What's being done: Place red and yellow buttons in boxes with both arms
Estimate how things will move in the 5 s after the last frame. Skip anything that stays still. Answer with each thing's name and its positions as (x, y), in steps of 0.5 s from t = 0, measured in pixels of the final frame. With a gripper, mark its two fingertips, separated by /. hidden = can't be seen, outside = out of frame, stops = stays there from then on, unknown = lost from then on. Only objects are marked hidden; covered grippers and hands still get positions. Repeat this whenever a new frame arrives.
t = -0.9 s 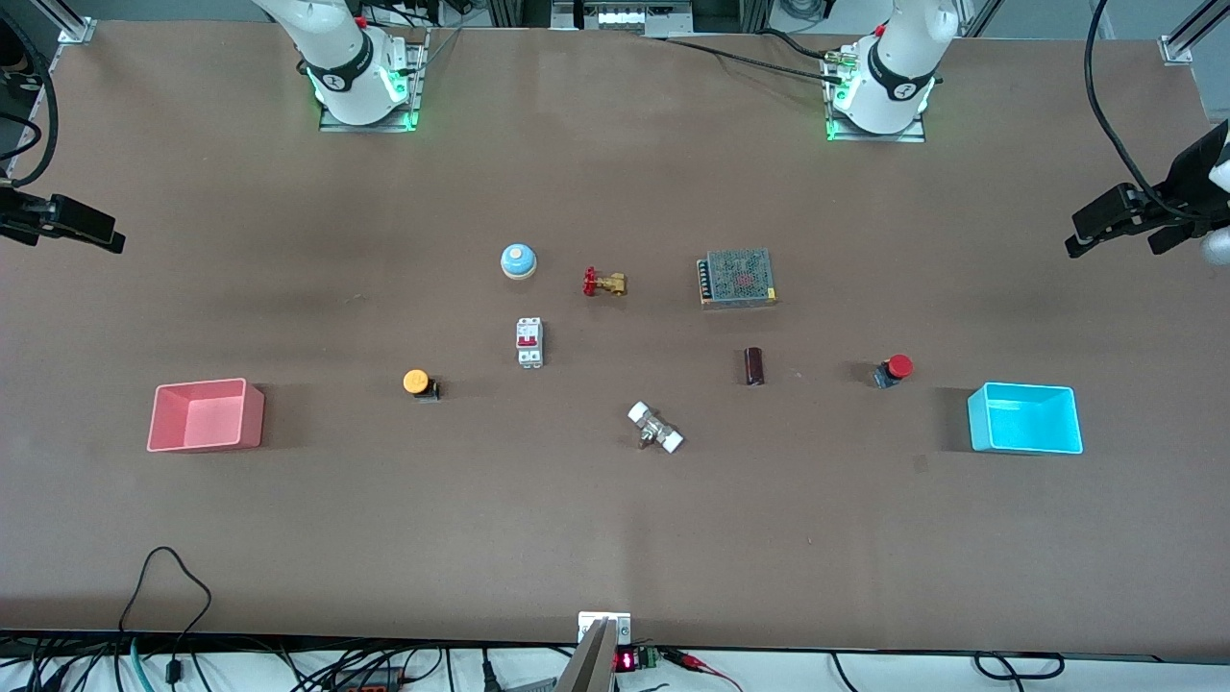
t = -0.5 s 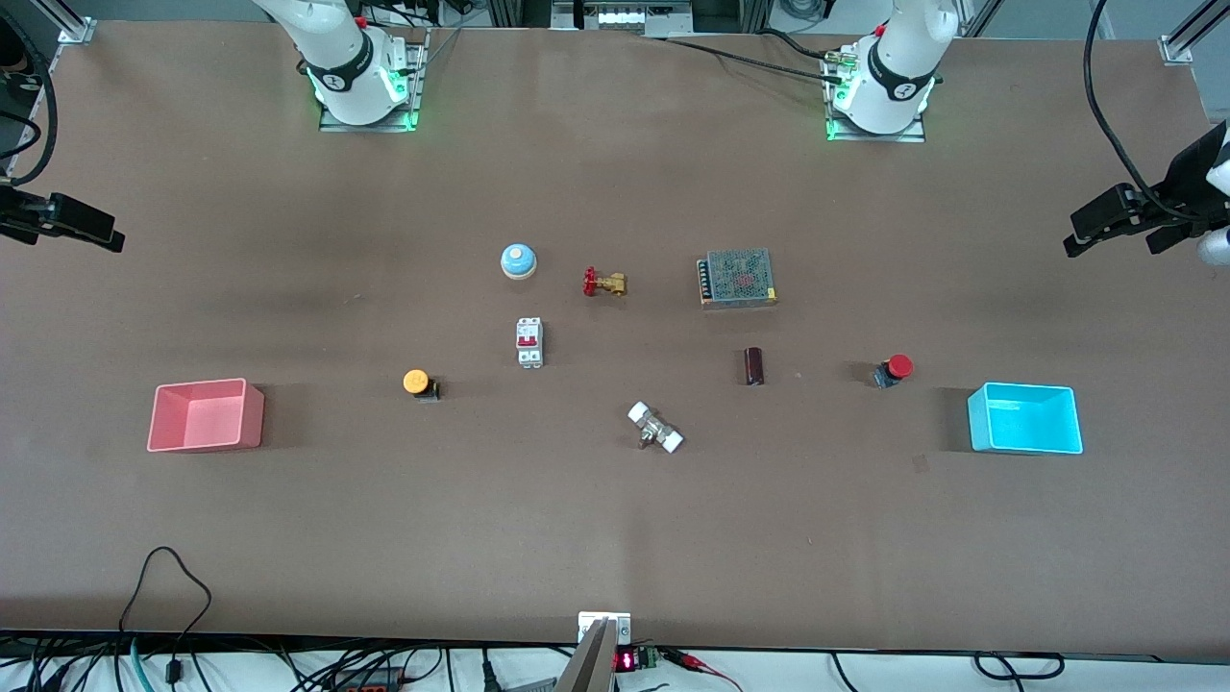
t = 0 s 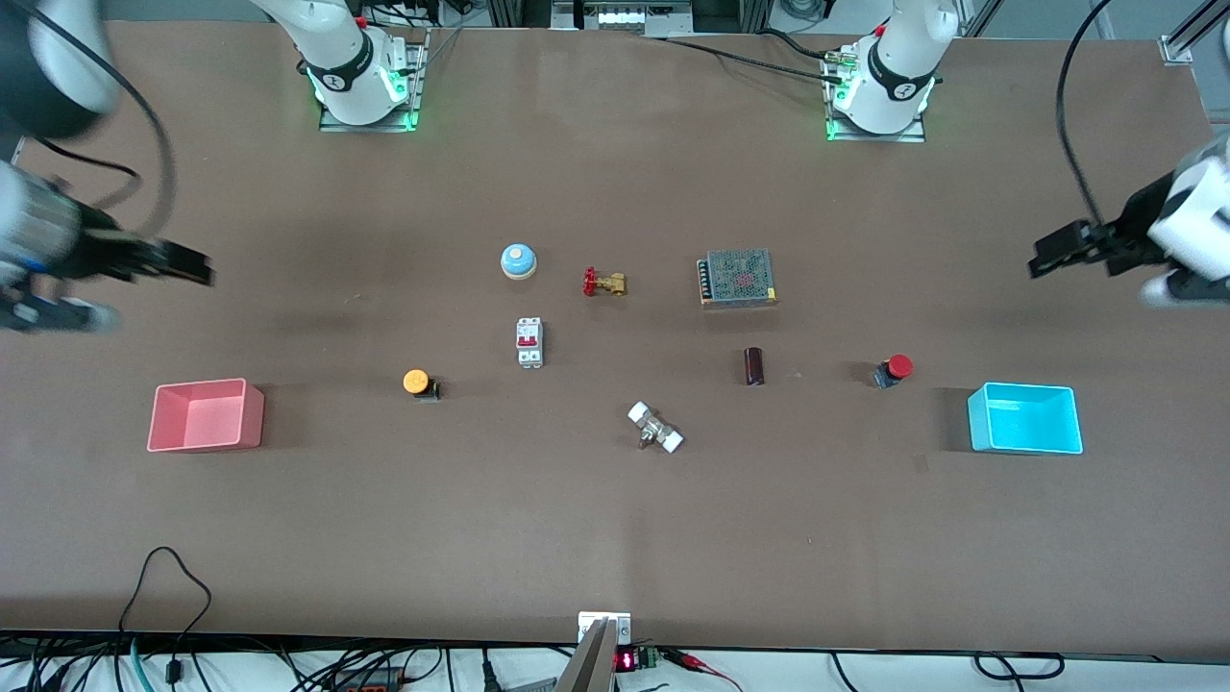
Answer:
yellow push button: (421, 384) (421, 384) (421, 384) (421, 384) (421, 384) (420, 384) (383, 402) (280, 421) (160, 398) (179, 396) (191, 405)
red push button: (892, 371) (892, 371) (892, 371) (892, 371) (892, 371) (894, 375) (932, 393) (996, 409) (1044, 408) (1042, 423) (1037, 423)
robot's left gripper: (1031, 273)/(1102, 271) (958, 334)/(1019, 334) (912, 369)/(966, 367) (879, 370)/(930, 367) (872, 362)/(914, 360) (883, 362)/(901, 361) (910, 376)/(928, 374) (984, 400)/(1003, 397) (1031, 397)/(1051, 396) (1031, 412)/(1050, 411) (1015, 419)/(1048, 417)
robot's right gripper: (141, 278)/(211, 281) (329, 343)/(388, 345) (378, 363)/(431, 366) (386, 374)/(438, 377) (391, 378)/(438, 382) (400, 380)/(432, 383) (398, 396)/(421, 399) (277, 420)/(301, 425) (156, 398)/(182, 399) (176, 393)/(200, 394) (192, 403)/(216, 404)

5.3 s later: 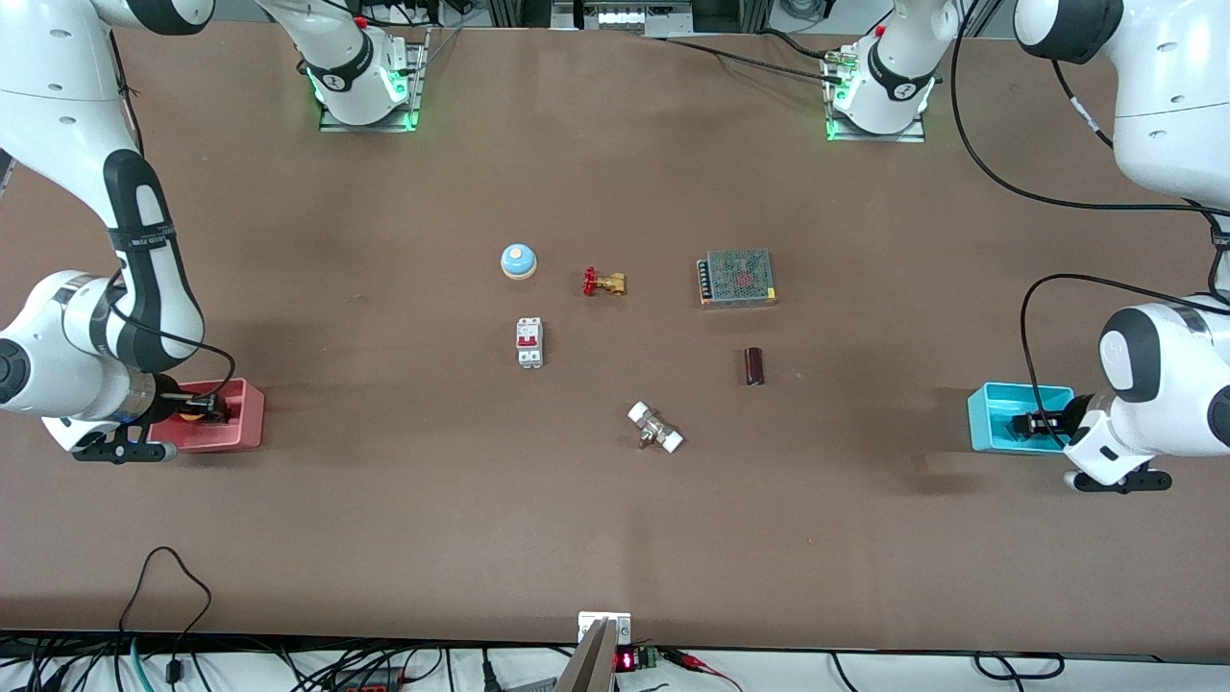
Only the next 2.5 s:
robot's left gripper: (1016, 425)/(1056, 423) (1047, 442)/(1109, 441) (1052, 388)/(1126, 386) (1048, 301)/(1127, 299) (1049, 257)/(1130, 259) (1050, 256)/(1131, 258)
robot's right gripper: (197, 410)/(221, 410) (175, 414)/(225, 416) (90, 402)/(154, 402) (108, 351)/(179, 347) (64, 254)/(138, 254) (54, 225)/(130, 226)

